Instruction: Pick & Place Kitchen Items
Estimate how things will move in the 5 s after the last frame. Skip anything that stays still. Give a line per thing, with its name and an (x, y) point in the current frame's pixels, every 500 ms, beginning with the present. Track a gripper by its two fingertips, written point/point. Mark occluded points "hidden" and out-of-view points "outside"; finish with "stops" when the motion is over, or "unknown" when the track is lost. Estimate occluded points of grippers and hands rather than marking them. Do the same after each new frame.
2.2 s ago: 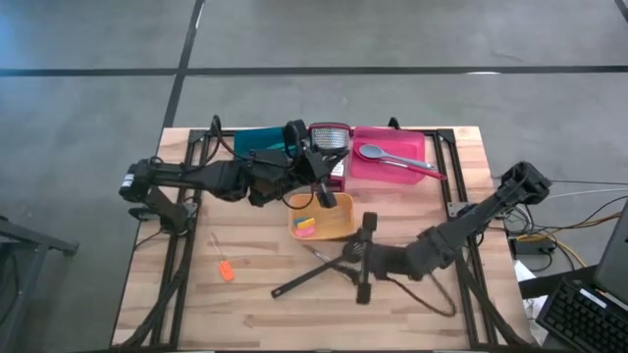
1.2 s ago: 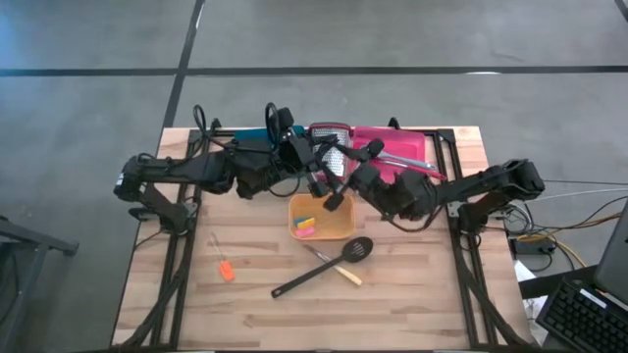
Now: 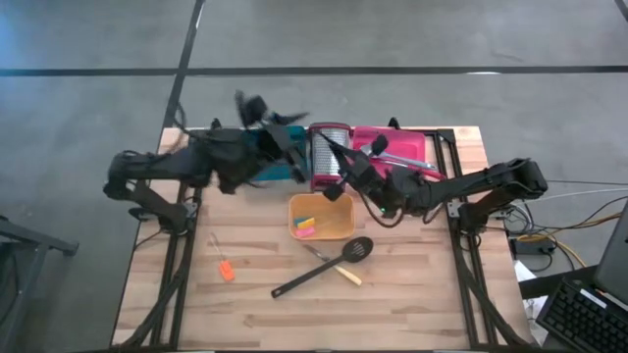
black solid serving spoon: (329, 157) (390, 176) (401, 209) (383, 229) (364, 250) (360, 262) (363, 266) (362, 266) (356, 273) (349, 281) (350, 288)
robot's left gripper: (309, 112)/(318, 126) (292, 128)/(300, 146) (312, 190)/(310, 207) (314, 227)/(303, 240) (328, 244)/(316, 255) (346, 253)/(334, 264) (351, 249)/(339, 261) (349, 254)/(336, 264) stops
robot's right gripper: (328, 144)/(329, 143) (393, 161)/(393, 160) (413, 205)/(413, 204) (378, 255)/(377, 254) (350, 266)/(350, 265) (360, 274)/(360, 273) (364, 278)/(363, 278) (365, 278)/(364, 277) (375, 301)/(374, 301) (352, 308)/(352, 308) (341, 304)/(341, 304)

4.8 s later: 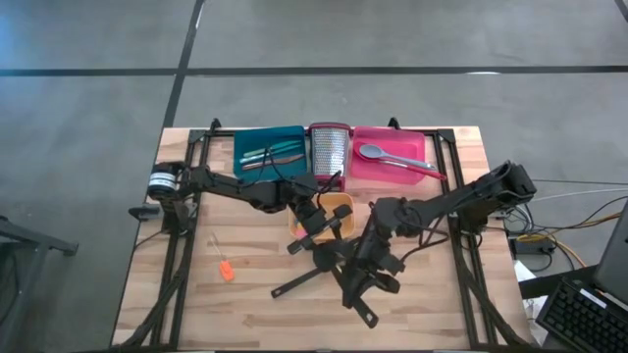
black solid serving spoon: (345, 285) (356, 291) (364, 294) (349, 274) (368, 252) (364, 245) (361, 241) (360, 238) (346, 228) (331, 210) (321, 190)
robot's left gripper: (345, 255)/(332, 265) (336, 262)/(321, 270) (321, 270)/(304, 274) (337, 218)/(329, 228) (346, 228)/(340, 241) (346, 231)/(341, 244) (347, 228)/(342, 242) (351, 229)/(349, 234) (342, 218)/(342, 219) (322, 185)/(322, 186) (304, 167)/(304, 168)
robot's right gripper: (348, 308)/(347, 308) (351, 310)/(350, 310) (372, 318)/(371, 318) (330, 293)/(330, 293) (326, 254)/(326, 253) (327, 246)/(327, 245) (322, 237)/(322, 237) (322, 232)/(322, 231) (341, 255)/(340, 246) (364, 239)/(365, 232) (360, 223)/(364, 213)

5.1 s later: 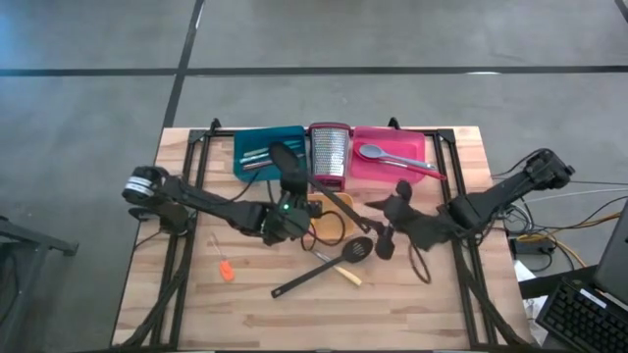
black solid serving spoon: (319, 186) (322, 181) (321, 176) (319, 179) (331, 172) (362, 160) (389, 156) (401, 159) (399, 160) stops
robot's left gripper: (306, 167)/(306, 168) (307, 157)/(307, 158) (308, 156)/(308, 156) (307, 155)/(307, 158) (306, 148)/(306, 158) (298, 144)/(300, 157) (273, 137)/(281, 153) (265, 139)/(273, 155) (268, 142)/(276, 159) (272, 147)/(279, 163) (273, 147)/(279, 164)
robot's right gripper: (360, 219)/(364, 207) (356, 216)/(362, 200) (354, 211)/(360, 198) (357, 206)/(359, 201) (362, 206)/(365, 201) (392, 183)/(396, 179) (423, 183)/(427, 179) (432, 181)/(435, 177) (424, 179)/(427, 175) (422, 182)/(425, 178) (422, 186)/(430, 177)

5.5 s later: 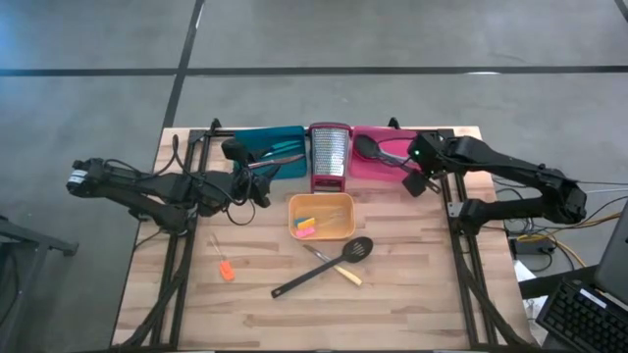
orange silicone brush with clear handle: (222, 258) (222, 258) (222, 258) (222, 258) hidden (222, 258) (222, 258) (221, 254) (228, 252) (237, 250) (251, 237)
robot's left gripper: (272, 147)/(279, 164) (273, 150)/(279, 167) (258, 166)/(261, 183) (240, 211)/(239, 227) (224, 252)/(223, 267) (223, 271)/(222, 286) (226, 268)/(224, 283) (233, 259)/(231, 270) (232, 260)/(232, 260) (241, 249)/(241, 249) (258, 236)/(258, 236)
robot's right gripper: (415, 178)/(425, 169) (397, 170)/(403, 163) (388, 182)/(389, 180) (384, 184)/(385, 184) stops

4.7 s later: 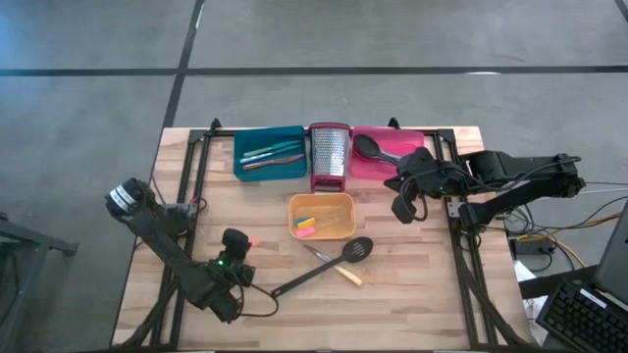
orange silicone brush with clear handle: (241, 249) (257, 228) (286, 235) (307, 227) (315, 218) (315, 217) (315, 217) (324, 208) (333, 201) (326, 211) (319, 221)
robot's left gripper: (250, 244)/(250, 244) (260, 228)/(260, 228) (276, 228)/(276, 228) (310, 225)/(310, 225) (312, 214)/(312, 214) (312, 216)/(312, 216) (312, 216)/(312, 216) (312, 214)/(312, 215) (293, 178)/(297, 185) (279, 172)/(283, 179) (265, 169)/(270, 175)
robot's right gripper: (384, 185)/(385, 184) (384, 185)/(385, 184) (364, 200)/(364, 199) (356, 217)/(356, 216) (356, 220)/(356, 217) (349, 225)/(351, 210) (327, 218)/(331, 203) (328, 208)/(329, 207) (342, 200)/(342, 200) (336, 202)/(336, 201) (333, 214)/(333, 214)

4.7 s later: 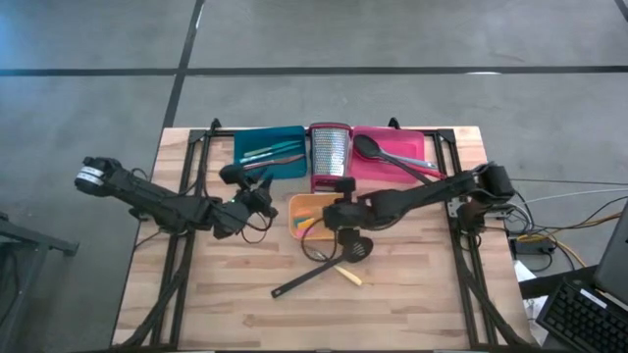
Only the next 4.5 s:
robot's left gripper: (268, 167)/(273, 173) (265, 169)/(270, 175) (265, 169)/(270, 175) (265, 169)/(271, 175) (268, 171)/(273, 177) (276, 178)/(279, 185) (287, 196)/(290, 204) (291, 242)/(291, 251) (310, 264)/(309, 272) (315, 260)/(316, 269)
robot's right gripper: (332, 207)/(332, 206) (335, 215)/(334, 215) (335, 220)/(335, 219) (334, 224)/(334, 224) (335, 227)/(334, 221) (330, 228)/(328, 215) (336, 226)/(336, 213) (354, 215)/(356, 207) (363, 203)/(364, 198) (364, 205)/(366, 201)

